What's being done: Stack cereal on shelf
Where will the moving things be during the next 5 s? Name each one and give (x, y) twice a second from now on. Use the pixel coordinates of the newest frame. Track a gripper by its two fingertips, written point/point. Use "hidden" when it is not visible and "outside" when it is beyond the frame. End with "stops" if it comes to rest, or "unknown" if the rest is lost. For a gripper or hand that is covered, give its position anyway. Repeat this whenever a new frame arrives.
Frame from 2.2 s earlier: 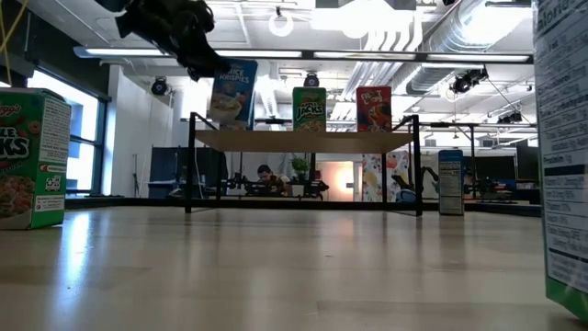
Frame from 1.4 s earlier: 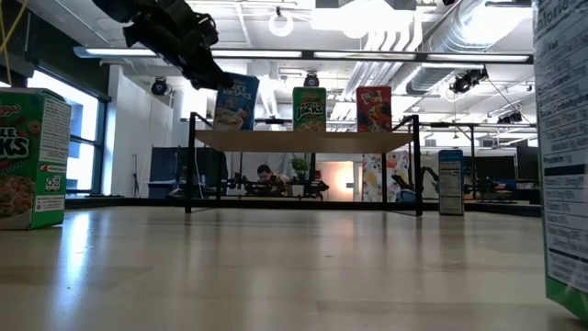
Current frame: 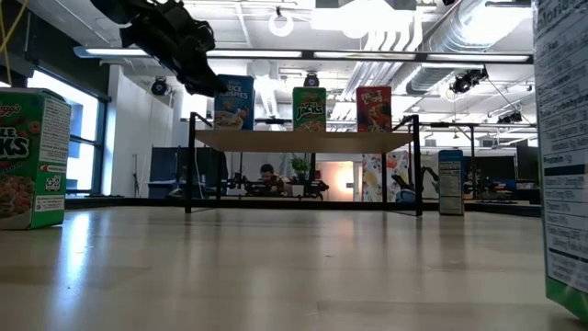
robot's left gripper: (226, 96)/(226, 90) (218, 77)/(220, 71) (216, 29)/(215, 18) outside outside outside outside outside outside outside outside

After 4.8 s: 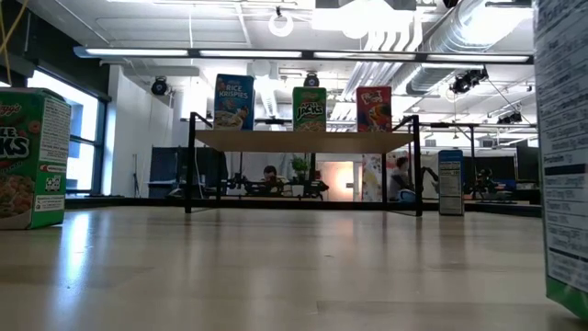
green Apple Jacks box: (571, 147) (571, 147) (571, 147) (568, 147) (564, 146) (522, 123) (455, 85) (388, 48) (341, 52) (315, 76) (307, 88)
robot's left gripper: outside outside outside outside outside outside outside outside (333, 28)/(334, 17) (310, 55)/(310, 48) (301, 65)/(301, 59)

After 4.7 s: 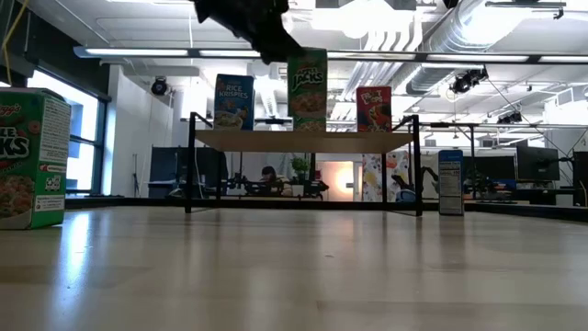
green Apple Jacks box: (307, 83) (307, 91) (309, 97) (306, 101) (304, 103) (303, 105) (302, 105) (301, 105) (301, 105) (302, 105) (307, 105)
robot's left gripper: (303, 61)/(303, 54) (302, 67)/(302, 61) (303, 75)/(304, 70) (301, 81)/(302, 75) (300, 83)/(302, 76) (300, 83)/(302, 75) (297, 78)/(299, 70) (287, 65)/(290, 57) (279, 65)/(282, 57) (281, 76)/(285, 69) (285, 87)/(290, 81)

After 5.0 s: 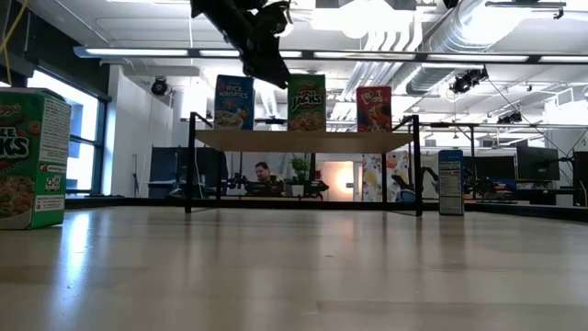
robot's left gripper: (285, 87)/(290, 81) (287, 75)/(292, 69) (301, 52)/(305, 43) (311, 87)/(315, 82) (313, 103)/(319, 100) (315, 87)/(321, 83) (306, 49)/(310, 42) (293, 4)/outside outside outside outside

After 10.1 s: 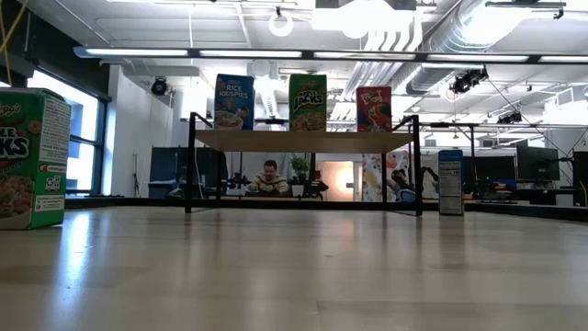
red Froot Loops box: hidden (462, 75) (410, 73) (363, 66) (364, 56) (377, 65) (388, 80) (385, 95) (380, 99) stops
robot's left gripper: outside (259, 2)/outside (254, 11)/outside stops
robot's right gripper: outside (561, 37)/(568, 49) (421, 51)/(428, 59) (371, 54)/(373, 62) (379, 43)/(379, 49) (390, 56)/(387, 57) (399, 72)/(395, 72) (396, 86)/(392, 86) (392, 92)/(388, 91) stops

